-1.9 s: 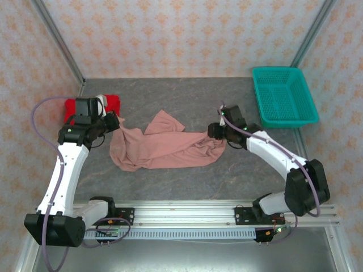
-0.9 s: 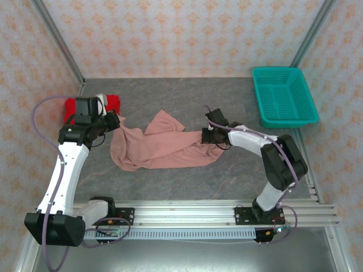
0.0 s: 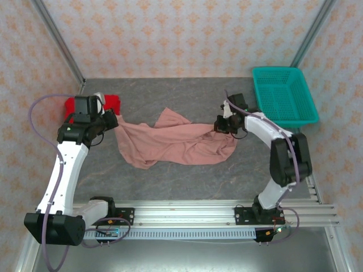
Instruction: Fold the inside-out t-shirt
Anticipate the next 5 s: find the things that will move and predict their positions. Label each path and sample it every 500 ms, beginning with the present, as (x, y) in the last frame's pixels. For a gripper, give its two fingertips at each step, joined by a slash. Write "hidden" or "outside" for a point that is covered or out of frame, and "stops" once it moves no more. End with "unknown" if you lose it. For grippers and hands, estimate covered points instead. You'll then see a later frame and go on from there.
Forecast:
pink t-shirt: (174, 140) (174, 140) (174, 140) (174, 140) (174, 122) (174, 104) (170, 99) (159, 115) (166, 102) (163, 85) (159, 117)
robot's left gripper: (113, 117)/(113, 117) (115, 119)/(115, 119) (115, 119)/(115, 119) (115, 119)/(115, 119) (115, 119)/(115, 119) (100, 98)/(100, 98) (16, 41)/(16, 41) (17, 40)/(17, 40) (52, 26)/(52, 26) (18, 39)/(18, 39) (19, 41)/(19, 41)
robot's right gripper: (215, 129)/(216, 129) (214, 129)/(219, 130) (209, 131)/(214, 132) (211, 130)/(214, 130) (217, 127)/(217, 127) (246, 94)/(246, 94) (308, 53)/(308, 53) (305, 62)/(305, 62) (283, 51)/(283, 51) (303, 59)/(303, 59) (306, 68)/(306, 68)

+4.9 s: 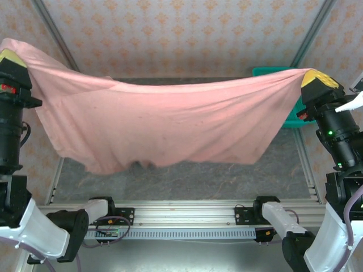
pink t-shirt: (156, 116) (171, 121) (168, 130) (168, 130) (168, 130) (172, 130) (177, 130) stops
robot's left gripper: (8, 50)/(8, 50) (93, 33)/(93, 33) (116, 64)/(129, 59) (130, 113)/(144, 106) (131, 151)/(145, 144) (141, 150)/(155, 145) (136, 148)/(151, 143) (128, 183)/(137, 179) (131, 186)/(131, 186) (130, 189)/(137, 186) (136, 194)/(136, 194)
robot's right gripper: (310, 70)/(310, 70) (261, 51)/(261, 51) (231, 65)/(237, 66) (229, 129)/(238, 132) (233, 159)/(240, 162) (247, 155)/(247, 155) (246, 142)/(253, 146) (221, 147)/(229, 149) (221, 145)/(230, 147) stops

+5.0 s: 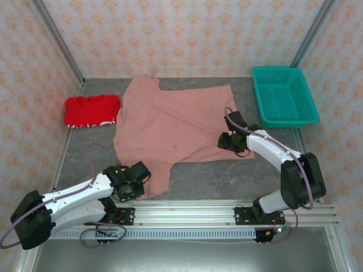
pink t-shirt: (175, 130) (175, 129) (175, 129) (175, 128) (174, 122) (168, 109) (167, 105) (179, 126) (172, 96) (167, 96) (172, 133)
robot's left gripper: (136, 194)/(136, 193) (133, 181)/(133, 181) (133, 178)/(133, 178) (130, 176)/(130, 176) (115, 155)/(115, 155) (91, 87)/(91, 87) (16, 69)/(16, 69) (51, 37)/(51, 37) (38, 31)/(38, 31) outside (53, 37)/(53, 37)
robot's right gripper: (222, 144)/(231, 146) (250, 154)/(258, 160) (248, 157)/(255, 162) (252, 158)/(253, 158) (254, 154)/(254, 154) (271, 89)/(271, 89) (316, 76)/(316, 76) (306, 65)/(306, 65) (305, 51)/(305, 51) (319, 75)/(319, 75) (294, 63)/(294, 63)

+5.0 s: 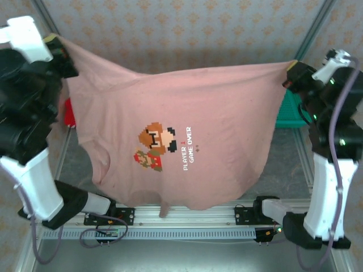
pink t-shirt: (172, 133) (166, 74) (168, 78) (174, 92) (180, 106) (185, 120) stops
robot's left gripper: (52, 38)/(52, 38) (57, 7)/(57, 7) (91, 66)/(91, 66) (135, 168)/(135, 168) (134, 162)/(134, 162) (132, 166)/(132, 166) (134, 174)/(134, 174) (135, 172)/(135, 172) (135, 171)/(135, 171) (139, 174)/(139, 174) (138, 175)/(138, 175)
robot's right gripper: (294, 64)/(294, 64) (277, 21)/(277, 21) (271, 65)/(271, 65) (251, 147)/(251, 147) (256, 147)/(256, 147) (263, 142)/(263, 142) (241, 139)/(249, 143) (170, 171)/(179, 171) (166, 168)/(166, 168) (168, 164)/(168, 164) (160, 162)/(166, 163)

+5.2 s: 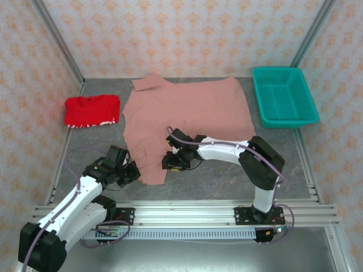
robot's left gripper: (138, 175)/(138, 175) (138, 170)/(138, 170) (138, 169)/(138, 169) (138, 169)/(138, 169) (138, 169)/(138, 169) (134, 163)/(134, 163) (126, 165)/(126, 165) (125, 162)/(125, 162) (127, 138)/(127, 138) (127, 121)/(127, 121) (130, 111)/(130, 111)
robot's right gripper: (165, 168)/(172, 169) (197, 155)/(205, 155) (257, 149)/(264, 155) (256, 151)/(262, 157) (256, 153)/(260, 157) (258, 155)/(259, 156) (258, 160)/(258, 160) (258, 159)/(258, 159) (255, 141)/(255, 141) (251, 130)/(252, 130) (252, 127)/(253, 128)

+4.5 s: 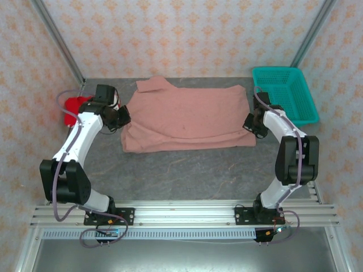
robot's left gripper: (127, 121)/(127, 121) (130, 111)/(130, 111) (132, 107)/(132, 107) (132, 106)/(132, 106) (133, 105)/(133, 105) (134, 108)/(134, 108) (134, 108)/(134, 108) (134, 108)/(136, 107) (127, 115)/(136, 109) (143, 129)/(151, 125) (148, 127)/(150, 126)
robot's right gripper: (251, 130)/(252, 130) (252, 127)/(253, 128) (251, 128)/(252, 128) (250, 126)/(251, 127) (250, 126)/(251, 126) (247, 119)/(253, 121) (227, 125)/(234, 127) (223, 118)/(228, 119) (227, 120)/(233, 122) (226, 123)/(233, 125) (226, 123)/(233, 125)

